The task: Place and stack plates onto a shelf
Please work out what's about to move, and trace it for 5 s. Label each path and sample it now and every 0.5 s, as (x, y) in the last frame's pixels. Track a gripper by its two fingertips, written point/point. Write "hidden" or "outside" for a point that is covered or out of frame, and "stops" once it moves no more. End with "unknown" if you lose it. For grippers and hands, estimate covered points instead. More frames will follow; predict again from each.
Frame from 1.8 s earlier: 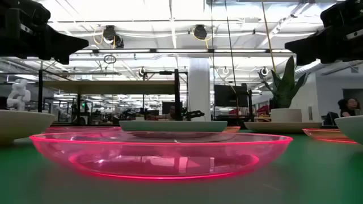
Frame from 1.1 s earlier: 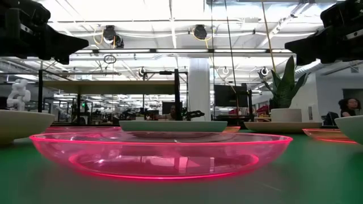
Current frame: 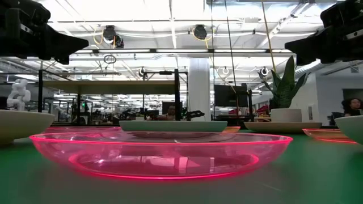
robot's left gripper: (88, 43)/(88, 43) (88, 43)/(88, 43) (88, 43)/(88, 43) (88, 43)/(88, 43) (88, 43)/(88, 43) (88, 43)/(88, 43) (88, 43)/(88, 43) (88, 43)/(88, 43) (87, 33)/(87, 33) outside (113, 9)/(113, 9)
robot's right gripper: (286, 55)/(286, 55) (286, 55)/(286, 55) (286, 55)/(286, 55) (286, 55)/(286, 55) (286, 53)/(286, 53) (287, 26)/(287, 26) (276, 5)/(276, 5) outside (251, 25)/(251, 25) (256, 55)/(256, 55) (273, 83)/(273, 83)

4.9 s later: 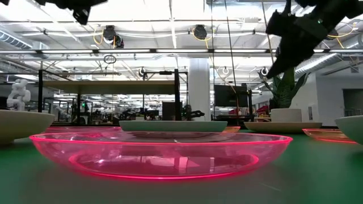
tan plate: (283, 126) (283, 126) (283, 126) (283, 126) (278, 122) (259, 99) (235, 66) (204, 45) (181, 32) (177, 37) (179, 45)
robot's left gripper: (109, 0)/(109, 0) (125, 28)/(124, 28) (129, 23)/(129, 23) (129, 23)/(129, 23) (129, 23)/(129, 23) (129, 23)/(129, 23) (129, 23)/(129, 23) (131, 20)/(131, 20) (134, 20)/(133, 19) outside outside
robot's right gripper: (267, 77)/(267, 77) (281, 99)/(281, 99) (285, 118)/(281, 114) (285, 128)/(283, 125) (282, 124)/(281, 124) (265, 100)/(265, 100) (242, 62)/(242, 62) (204, 42)/(204, 42) (186, 34)/(186, 34) (189, 40)/(189, 40) (194, 45)/(194, 45)

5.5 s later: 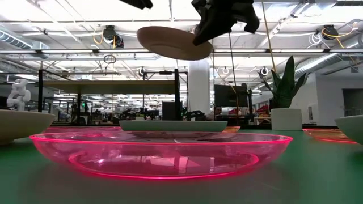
tan plate: (175, 43) (171, 40) (167, 39) (162, 39) (156, 38) (138, 36) (114, 47) (96, 67) (92, 75) (90, 76) (89, 77)
robot's left gripper: (152, 8)/(145, 8) (147, 31)/(140, 34) (144, 34)/(143, 35) (144, 31)/(143, 32) (135, 35)/(134, 35) (124, 29)/(124, 29) (112, 43)/(112, 43) (100, 66)/(101, 66) (100, 74)/(101, 75) (97, 76)/(98, 77) (97, 72)/(102, 76)
robot's right gripper: (194, 43)/(194, 43) (194, 41)/(194, 41) (196, 41)/(195, 40) (195, 21)/(188, 19) outside (242, 21)/(236, 23) (244, 20)/(238, 22) (244, 20)/(237, 22) (243, 17)/(237, 19) (244, 21)/(237, 22) (244, 24)/(238, 25)

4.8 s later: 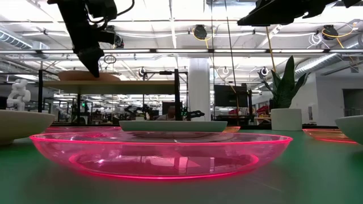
translucent orange plate: (212, 130) (212, 130) (212, 130) (212, 130) (214, 130) (218, 125) (218, 107) (212, 76) (187, 31) (162, 37) (151, 62)
robot's left gripper: (96, 75)/(98, 77) (103, 67)/(109, 71) (114, 55)/(119, 58) (122, 46)/(127, 47) (123, 45)/(127, 45) (123, 45)/(127, 45) (123, 45)/(127, 45) (126, 42)/(130, 41) (125, 39)/(129, 38) (117, 37)/(119, 35) (112, 35)/(113, 31)
robot's right gripper: (244, 21)/(237, 22) (239, 51)/(234, 50) (234, 98)/(229, 92) (236, 129)/(231, 122) (228, 134)/(225, 129) (228, 132)/(228, 132) (226, 108)/(226, 108) (221, 77)/(221, 77) (190, 25)/(190, 25) (158, 36)/(158, 36) (152, 64)/(152, 64)

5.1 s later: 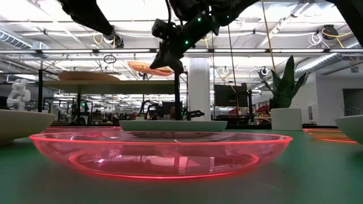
translucent orange plate: (150, 69) (150, 73) (150, 75) (151, 77) (152, 79) stops
robot's left gripper: (111, 35)/(113, 31) (111, 35)/(113, 31) (111, 35)/(113, 31) (112, 35)/(113, 31) (111, 35)/(114, 31) (111, 34)/(112, 29) (112, 37)/(113, 34) (114, 69)/(113, 69) (111, 80)/(108, 81) (97, 90)/(94, 91) (90, 114)/(88, 116)
robot's right gripper: (151, 67)/(151, 67) (152, 73)/(152, 73) (154, 76)/(154, 76) (155, 76)/(155, 76) (155, 76)/(155, 74) (158, 63)/(159, 61) (195, 46)/(194, 46) (236, 46)/(235, 46) stops

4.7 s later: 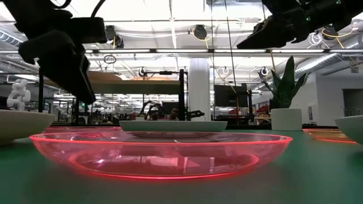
translucent pink plate: (83, 131) (83, 131) (83, 131) (83, 131) (82, 131) (79, 126) (90, 113) (120, 78) (152, 46) (156, 63) (154, 69)
robot's left gripper: (95, 102)/(92, 104) (86, 119)/(84, 121) (80, 123)/(78, 125) (77, 125)/(74, 127) (66, 130)/(60, 134) (59, 135)/(59, 136) (70, 117)/(70, 117) (106, 60)/(106, 60) (139, 42)/(139, 42) (149, 57)/(149, 57) (146, 67)/(145, 67)

